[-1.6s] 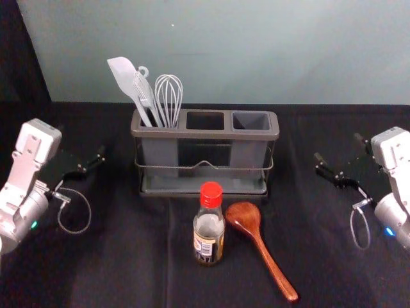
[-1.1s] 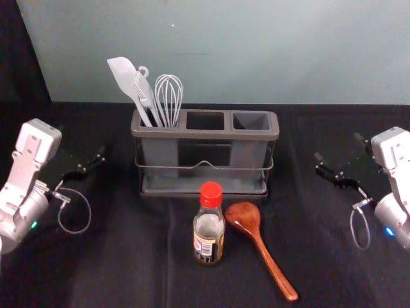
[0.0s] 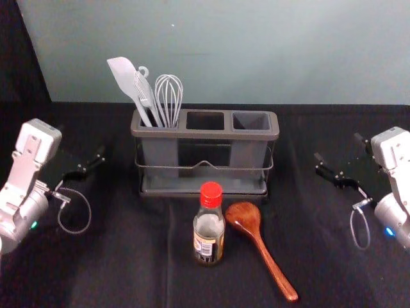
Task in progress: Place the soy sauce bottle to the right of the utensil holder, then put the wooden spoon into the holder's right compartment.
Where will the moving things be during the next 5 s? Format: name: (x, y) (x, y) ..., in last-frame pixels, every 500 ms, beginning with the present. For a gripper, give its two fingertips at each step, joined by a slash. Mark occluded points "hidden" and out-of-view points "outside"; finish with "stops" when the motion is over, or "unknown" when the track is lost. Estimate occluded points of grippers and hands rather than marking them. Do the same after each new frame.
robot's right gripper: (320, 157)/(358, 138) (324, 160)/(362, 141) (324, 184)/(364, 164) (303, 207)/(342, 182) (270, 214)/(307, 186) (230, 221)/(266, 189) (208, 214)/(242, 181) (196, 212)/(230, 179) (189, 210)/(223, 177) (195, 203)/(219, 180) (201, 198)/(215, 185)

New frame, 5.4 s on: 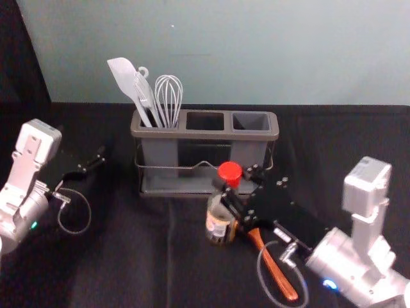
soy sauce bottle with red cap: (224, 205) (268, 200) (284, 187) (300, 173) (300, 161) (297, 155) (290, 152) stops
robot's right gripper: (223, 176)/(237, 163) (270, 172)/(284, 161) (316, 159)/(331, 150) (312, 145)/(326, 136) (300, 135)/(314, 126) (298, 128)/(312, 120) (293, 127)/(314, 115) (296, 123)/(334, 102) (287, 137)/(327, 115) (257, 176)/(295, 151) (241, 193)/(278, 168)

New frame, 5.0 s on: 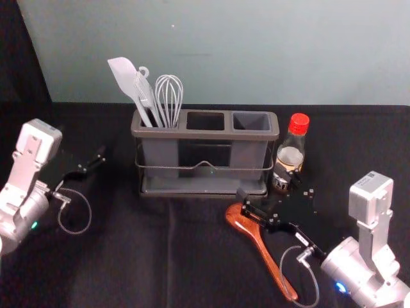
robot's right gripper: (241, 193)/(278, 168) (242, 191)/(279, 166) (240, 220)/(275, 197) (240, 230)/(274, 209) (234, 225)/(267, 205) (228, 223)/(262, 205) (227, 223)/(261, 204) (228, 224)/(262, 205) (227, 223)/(260, 205) (227, 222)/(261, 204) (230, 220)/(258, 204)

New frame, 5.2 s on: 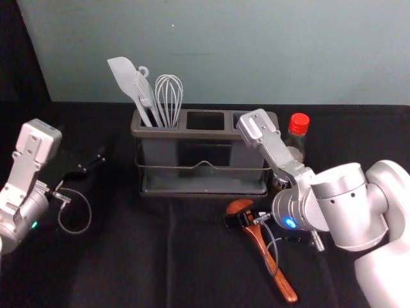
wooden spoon: (258, 242) (256, 244) (254, 229) (269, 200) (271, 193) (272, 187) (271, 178) (263, 130) (254, 76) (251, 46) (251, 55)
robot's right gripper: (230, 218)/(258, 203) (225, 219)/(253, 202) (223, 207)/(252, 182) (242, 184)/(274, 154) (249, 176)/(283, 145) (249, 176)/(283, 145) (247, 172)/(281, 141) (240, 115)/(274, 83) (232, 62)/(267, 29) (230, 33)/(267, 2) (234, 40)/(272, 15)

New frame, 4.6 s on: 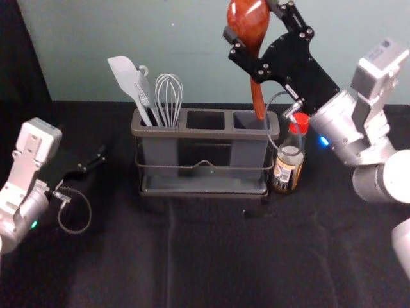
wooden spoon: (251, 40) (251, 58) (250, 85) (248, 107) (245, 111) (242, 115) stops
robot's right gripper: (231, 30)/outside (232, 45)/(270, 20) (232, 73)/(268, 51) (235, 92)/(269, 71) (236, 94)/(271, 73) (235, 98)/(276, 72) (247, 92)/(292, 66) (286, 103)/(333, 78) (329, 116)/(375, 95) (343, 149)/(385, 131) (333, 154)/(371, 136)

